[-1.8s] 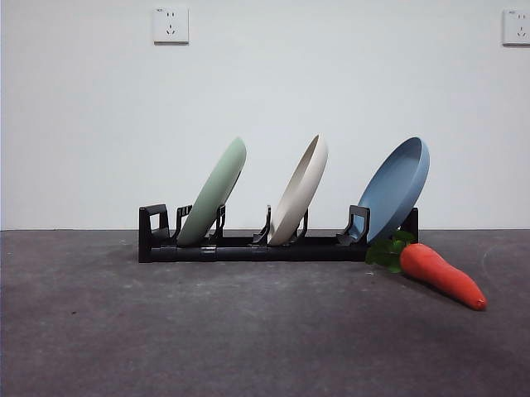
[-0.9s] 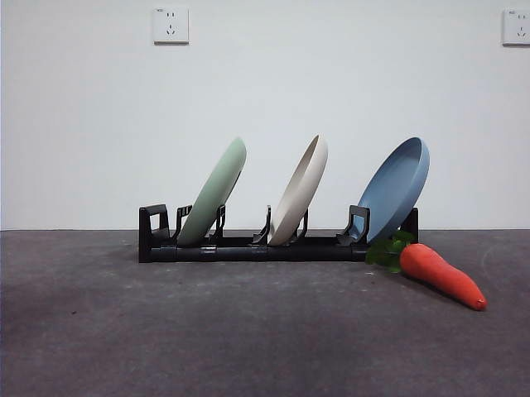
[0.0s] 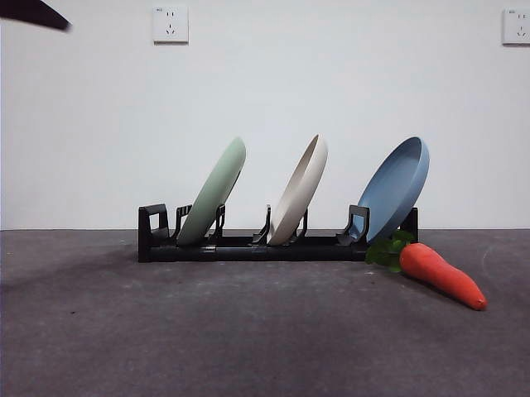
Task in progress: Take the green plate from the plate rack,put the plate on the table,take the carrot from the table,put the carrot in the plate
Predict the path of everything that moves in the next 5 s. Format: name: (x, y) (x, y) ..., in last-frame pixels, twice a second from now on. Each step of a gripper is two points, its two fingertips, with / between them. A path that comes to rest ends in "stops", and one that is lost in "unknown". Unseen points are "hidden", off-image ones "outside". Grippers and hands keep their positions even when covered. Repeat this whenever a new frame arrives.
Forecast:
green plate: (212, 192) (212, 192) (212, 192) (209, 146) (178, 100) (210, 185) (258, 279) (262, 292) stops
orange carrot with green leaves: (427, 269) (427, 269) (427, 269) (427, 269) (427, 269) (427, 269) (427, 269) (427, 269) (427, 269) (422, 259) (351, 206)
left gripper: (70, 29)/(109, 0) (179, 125)/(224, 107) (215, 169)/(251, 161) (219, 122)/(236, 120) (199, 66)/(206, 69) (232, 171)/(237, 182) (275, 281)/(285, 322) outside outside outside outside
right gripper: outside outside outside outside outside outside outside (434, 116)/(502, 155) (413, 190)/(477, 209) (391, 264)/(440, 259) (334, 210)/(360, 204)

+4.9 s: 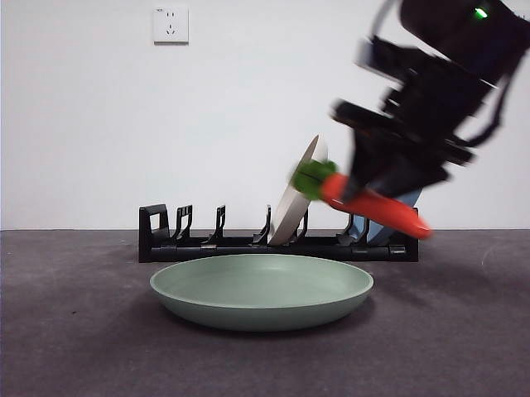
orange carrot with green leaves: (360, 199) (284, 255) (266, 269) stops
right gripper: (343, 203)/(368, 196) (272, 265)/(303, 258) (247, 200)/(312, 214) (426, 116)/(456, 148) outside outside outside outside outside outside outside

